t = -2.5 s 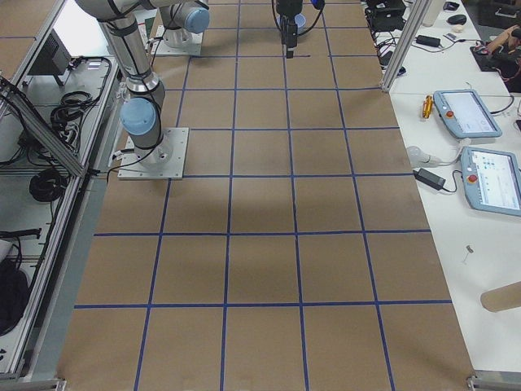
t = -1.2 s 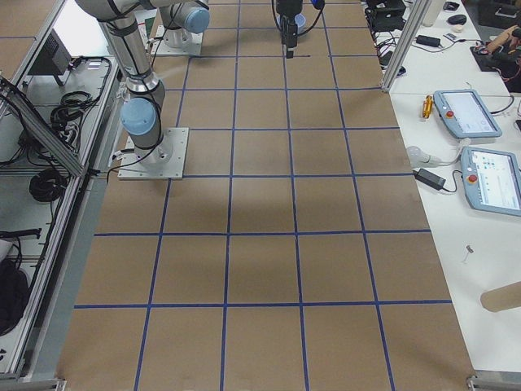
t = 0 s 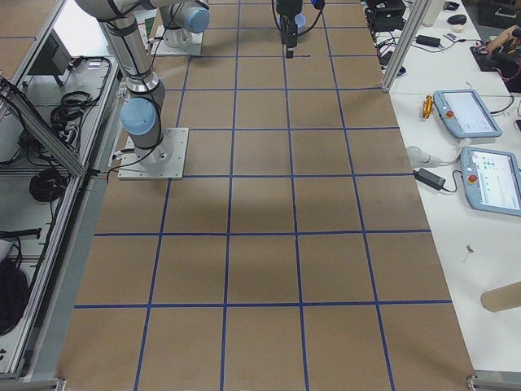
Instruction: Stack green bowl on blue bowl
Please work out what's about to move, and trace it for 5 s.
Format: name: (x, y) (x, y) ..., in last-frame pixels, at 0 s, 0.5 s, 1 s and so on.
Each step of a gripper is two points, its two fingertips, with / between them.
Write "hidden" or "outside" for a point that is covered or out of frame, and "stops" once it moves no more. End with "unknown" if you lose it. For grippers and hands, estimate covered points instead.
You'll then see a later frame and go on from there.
robot's left gripper: outside outside outside outside outside (276, 3)/(275, 3) (273, 6)/(272, 6) (273, 6)/(272, 6) (279, 6)/(268, 6) outside outside

